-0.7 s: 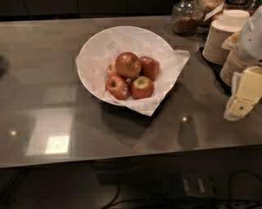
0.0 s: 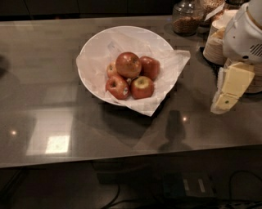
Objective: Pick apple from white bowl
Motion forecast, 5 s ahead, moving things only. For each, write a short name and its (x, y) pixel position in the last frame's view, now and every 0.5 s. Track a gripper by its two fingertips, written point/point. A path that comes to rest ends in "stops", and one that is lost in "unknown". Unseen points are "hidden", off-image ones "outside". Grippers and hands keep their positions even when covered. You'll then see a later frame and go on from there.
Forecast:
robot gripper: (215, 111)/(209, 41) (204, 108)/(197, 40) (192, 105)/(185, 40) (170, 98)/(163, 39) (155, 92)/(147, 36) (143, 89)/(136, 34) (137, 87)/(129, 33) (133, 87)/(124, 34) (129, 89)/(120, 38) (124, 87)/(116, 48) (124, 85)/(117, 51)

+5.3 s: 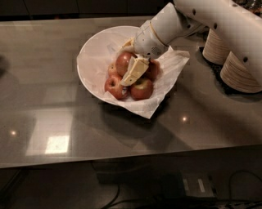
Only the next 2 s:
large red apple: (129, 65) (128, 64) (129, 58) (132, 54) (136, 56)
robot gripper: (123, 84)/(117, 53) (122, 80)/(116, 53) (122, 73)/(116, 47) (124, 70)/(120, 43) (127, 71)/(124, 43)

